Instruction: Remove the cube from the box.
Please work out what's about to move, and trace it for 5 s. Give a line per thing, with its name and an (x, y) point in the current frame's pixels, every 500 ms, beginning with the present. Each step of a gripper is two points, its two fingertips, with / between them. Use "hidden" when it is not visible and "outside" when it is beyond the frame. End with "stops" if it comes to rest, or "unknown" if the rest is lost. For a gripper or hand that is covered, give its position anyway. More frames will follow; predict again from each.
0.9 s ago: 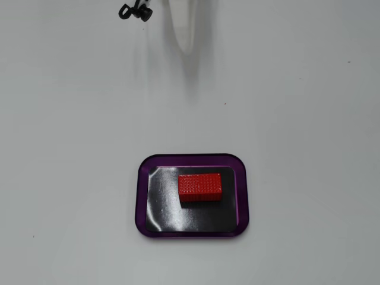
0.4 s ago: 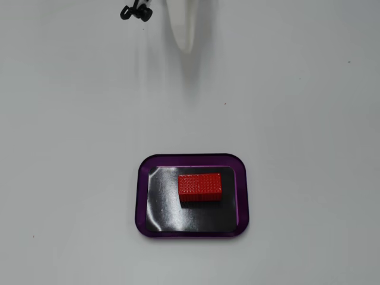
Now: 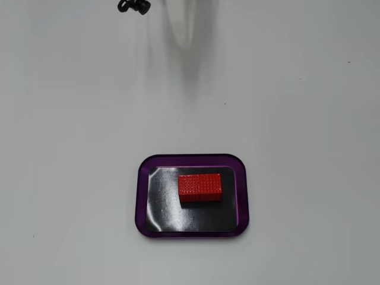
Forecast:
red block: (199, 188) (199, 188) (199, 188) (199, 188) (197, 183) (195, 173) (192, 89) (186, 86) (186, 86) (187, 90) (191, 99)
purple tray with black liner: (192, 196) (192, 196) (192, 196) (192, 196) (190, 201) (189, 204) stops
white robot gripper: (181, 45)/(186, 48) (180, 66)/(186, 66) (196, 189)/(196, 152) (206, 210)/(203, 170) (206, 202)/(204, 174) (206, 191)/(204, 170) (207, 105)/(204, 85) (197, 99)/(195, 82) (196, 99)/(194, 82) (196, 99)/(194, 80) (197, 100)/(194, 74)

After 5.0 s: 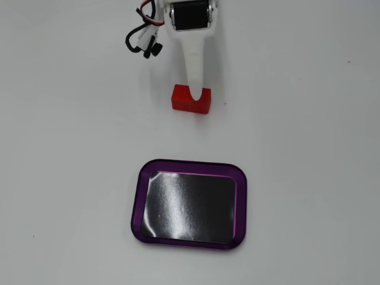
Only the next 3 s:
white robot gripper: (197, 100)/(194, 74) outside (191, 37)/(196, 49) (170, 45)/(180, 52) (175, 49)/(180, 52) stops

